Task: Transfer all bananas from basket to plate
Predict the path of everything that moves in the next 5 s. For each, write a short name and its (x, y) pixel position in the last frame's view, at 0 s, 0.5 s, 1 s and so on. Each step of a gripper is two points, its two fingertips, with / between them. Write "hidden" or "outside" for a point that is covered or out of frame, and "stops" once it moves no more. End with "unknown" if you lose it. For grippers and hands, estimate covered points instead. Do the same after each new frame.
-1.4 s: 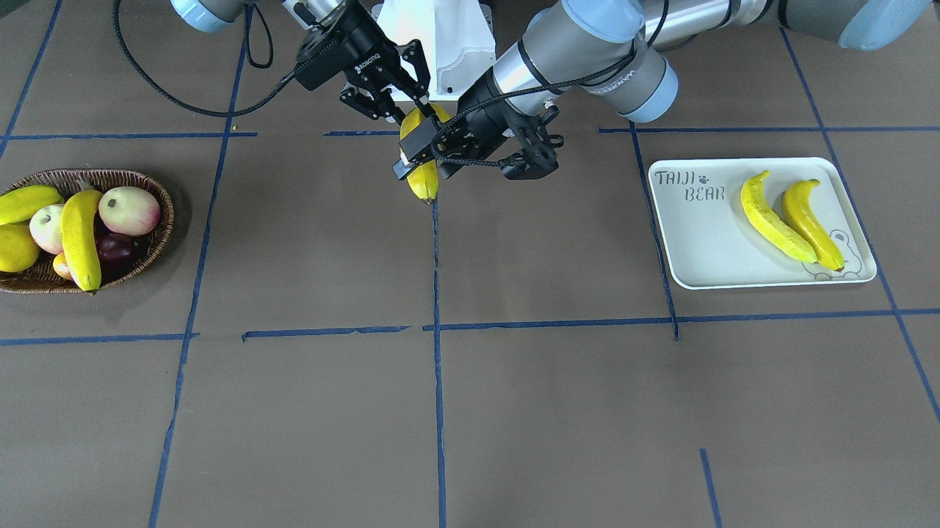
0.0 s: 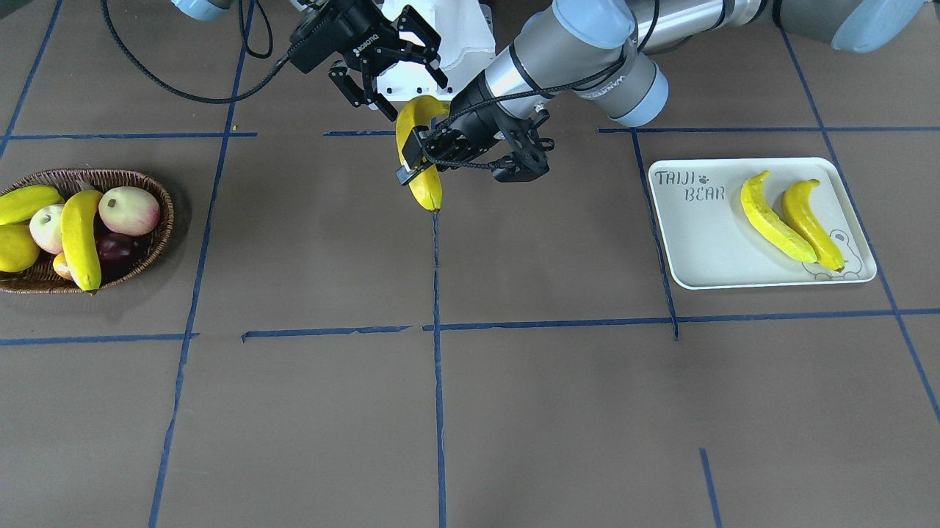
yellow banana: (420, 150) (526, 175) (632, 201) (737, 227) (745, 231) stops
yellow banana: (81, 239) (81, 239) (81, 239) (81, 239) (81, 239) (81, 239) (81, 239) (81, 239) (81, 239) (81, 239) (59, 220)
robot's left gripper: (414, 178)/(398, 178) (487, 237)/(473, 239) (654, 271)/(642, 276) (752, 261)/(739, 266) (761, 253)/(741, 260) (758, 243)/(718, 255) (730, 220)/(688, 225) (700, 207)/(657, 214) (687, 208)/(644, 216) (685, 209)/(642, 217) (682, 214)/(638, 223)
robot's right gripper: (446, 86)/(400, 117) (413, 77)/(366, 109) (306, 109)/(258, 136) (264, 136)/(212, 158) (262, 146)/(209, 166) (237, 155)/(183, 173) (176, 174)/(120, 187) (123, 198)/(63, 210) (106, 211)/(46, 222) (101, 217)/(52, 225) (87, 213)/(64, 217)

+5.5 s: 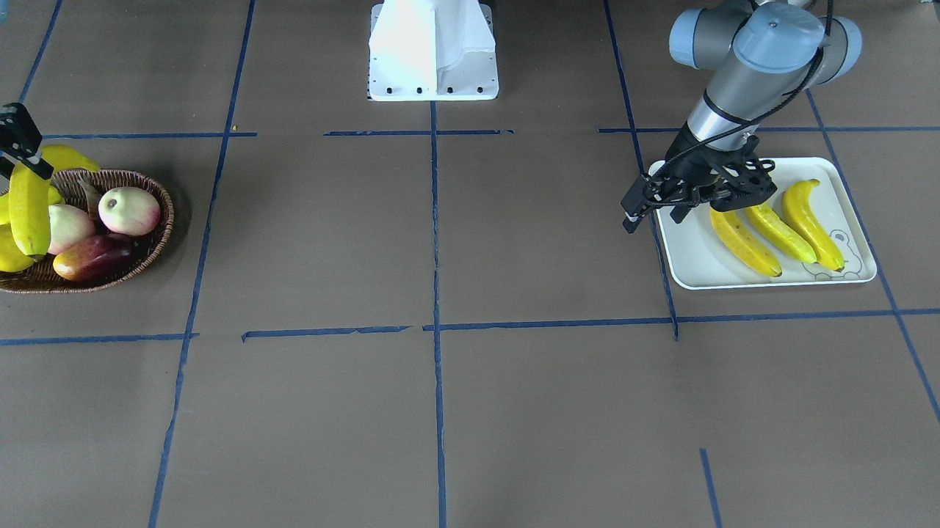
yellow banana: (34, 198) (147, 195) (260, 192) (356, 167) (394, 153) (397, 152) (400, 151) (409, 157) (427, 166) (578, 205) (630, 217)
robot's left gripper: (670, 222)/(626, 230) (640, 220)/(596, 227) (565, 207)/(524, 205) (489, 182)/(444, 171) (436, 175)/(389, 159) (424, 171)/(377, 156) (399, 166)/(383, 160) (400, 167)/(384, 162) (442, 204)/(427, 201) (585, 236)/(572, 238) (673, 227)/(660, 231)
robot's right gripper: (50, 170)/(28, 177) (161, 175)/(141, 183) (328, 162)/(310, 170) (392, 133)/(375, 143) (409, 125)/(392, 135) (411, 122)/(394, 133) (412, 121)/(395, 132) (420, 103)/(385, 128) (405, 88)/(361, 120) (308, 131)/(261, 153) (225, 185)/(171, 199)

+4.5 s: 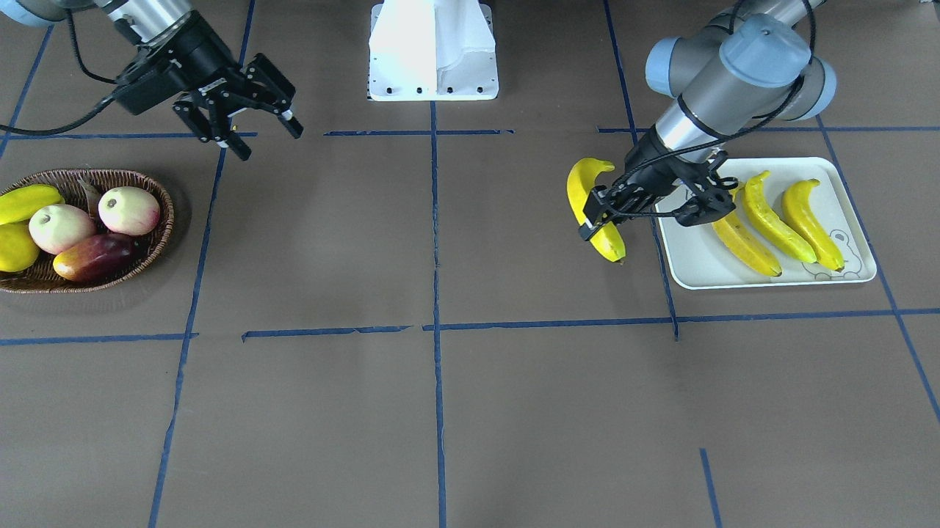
yellow banana: (592, 208) (634, 218) (676, 227) (711, 235) stops
robot's left gripper: (595, 234)/(582, 236) (680, 227)/(666, 230) (718, 230)/(702, 234) (745, 231)/(703, 244) (762, 234)/(714, 241) (897, 223)/(841, 221) outside outside outside outside outside
robot's right gripper: (298, 136)/(250, 158) (219, 189)/(165, 203) (175, 210)/(120, 223) (117, 239)/(56, 251) outside outside outside outside outside outside outside

